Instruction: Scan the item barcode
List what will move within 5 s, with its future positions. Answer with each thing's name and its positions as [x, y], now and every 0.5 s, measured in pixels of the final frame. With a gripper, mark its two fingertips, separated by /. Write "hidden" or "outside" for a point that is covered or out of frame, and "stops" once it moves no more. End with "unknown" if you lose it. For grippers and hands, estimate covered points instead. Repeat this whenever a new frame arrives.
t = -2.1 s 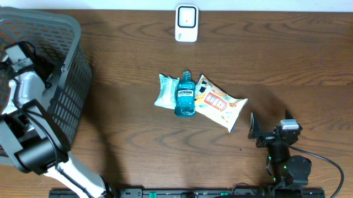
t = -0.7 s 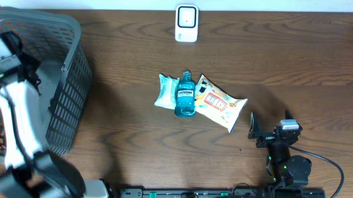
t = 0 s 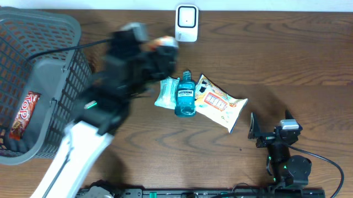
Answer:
small orange pack: [163, 45] [235, 76] hidden [238, 83] stops
robot's left gripper: [156, 54]/[171, 48] [226, 78]/[240, 78] [217, 86]/[237, 86] [208, 77]/[232, 78] [86, 50]/[117, 35] [7, 99]/[25, 70] [19, 117]/[38, 96] [16, 122]/[36, 103] [23, 120]/[33, 109] [40, 111]/[41, 110] [24, 109]/[24, 108]

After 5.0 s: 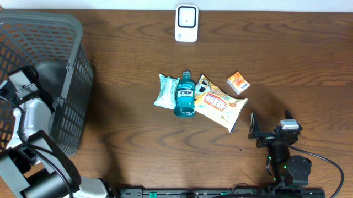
red candy bar: hidden hidden [40, 106] [53, 105] [56, 106] [56, 105] [55, 108] [39, 59] [157, 79] [176, 113] [168, 121]
robot's left gripper: [24, 109]/[24, 108] [23, 121]/[23, 120] [36, 110]/[36, 109] [55, 105]/[54, 104] [33, 97]/[50, 76] [45, 106]/[65, 91] [52, 106]/[53, 105] [4, 50]/[5, 49] [176, 70]/[177, 70] [183, 108]/[184, 108] [165, 111]/[165, 111]

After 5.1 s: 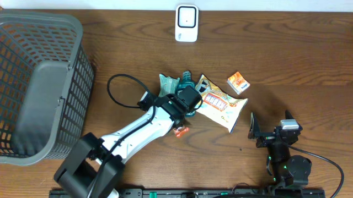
yellow and white snack bag: [219, 103] [219, 103] [219, 103] [219, 103] [219, 103] [219, 103] [219, 103] [219, 103] [219, 103] [217, 103] [211, 111]
robot's left gripper: [164, 113]/[164, 113] [156, 126]/[170, 106] [101, 11]/outside [68, 31]/[115, 38] [22, 75]/[83, 79] outside/[22, 170] outside outside outside/[52, 189] [11, 175]/[62, 167] [11, 175]/[62, 167]
robot's right gripper: [255, 112]/[285, 111] [255, 112]/[285, 111] [255, 112]/[285, 111] [255, 112]/[285, 111] [255, 112]/[285, 111] [255, 112]/[285, 111] [246, 115]/[268, 112] [237, 124]/[247, 117] [251, 112]/[273, 123] [222, 107]/[241, 115] [235, 115]/[235, 115]

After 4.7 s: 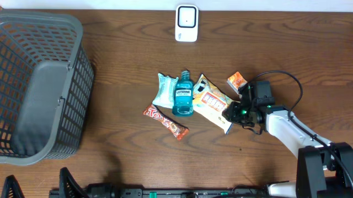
red candy bar: [166, 121] [166, 121] [166, 121] [154, 124] [149, 125] stops
yellow and white snack bag: [215, 103] [208, 116] [200, 129] [168, 123] [183, 104] [187, 103] [208, 126] [213, 130] [210, 123] [206, 114] [208, 102]
robot's left gripper: [11, 175]/[62, 167] [11, 175]/[62, 167] [11, 175]/[62, 167] [17, 168]/[66, 160] [17, 168]/[66, 160] [20, 165]/[68, 157] [24, 160]/[71, 152] [25, 159]/[71, 151] [28, 156]/[73, 148] stops
robot's right gripper: [225, 113]/[227, 114] [235, 114]/[235, 114] [215, 132]/[215, 132] [173, 124]/[173, 124] [201, 89]/[202, 104] [212, 86]/[214, 91] [214, 86]/[224, 93] [213, 109]/[233, 125] [215, 120]/[216, 121] [202, 102]/[202, 102] [206, 103]/[206, 103]

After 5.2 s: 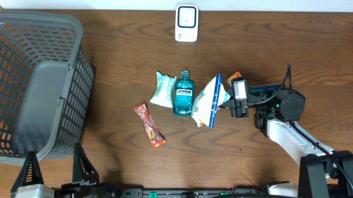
yellow and white snack bag: [210, 102] [212, 102] [217, 114] [219, 117] [215, 105] [213, 94] [215, 91] [193, 59] [181, 41] [179, 43] [218, 41]
robot's left gripper: [33, 151]/[76, 143] [33, 151]/[77, 143] [36, 148]/[79, 140] [36, 148]/[79, 140] [36, 148]/[79, 140] [37, 148]/[79, 140] [39, 149]/[81, 141] [43, 146]/[84, 138] stops
robot's right gripper: [206, 103]/[206, 103] [208, 103]/[208, 103] [214, 113]/[214, 113] [218, 130]/[218, 130] [218, 130]/[218, 129] [216, 74]/[216, 74] [221, 77]/[221, 77] [195, 45]/[195, 45] [188, 32]/[188, 32] [186, 26]/[186, 26] [221, 33]/[221, 33]

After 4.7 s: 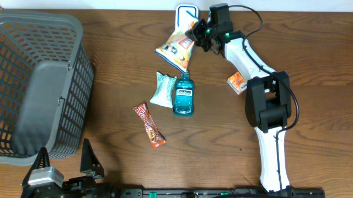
small orange pack: [238, 83] [238, 83] [238, 83] [238, 83] [238, 83] [238, 83] [238, 83] [236, 88] [236, 93] stops
yellow and white snack bag: [179, 43] [244, 40] [317, 57] [346, 112] [350, 119] stops
robot's right gripper: [187, 31]/[187, 31] [266, 23]/[267, 23] [331, 50]/[331, 50] outside [346, 71]/outside [270, 49]/[280, 57] [240, 65]/[240, 65] [230, 77]/[230, 77] [228, 85]/[229, 85] [234, 76]/[260, 81] [248, 94]/[276, 107]

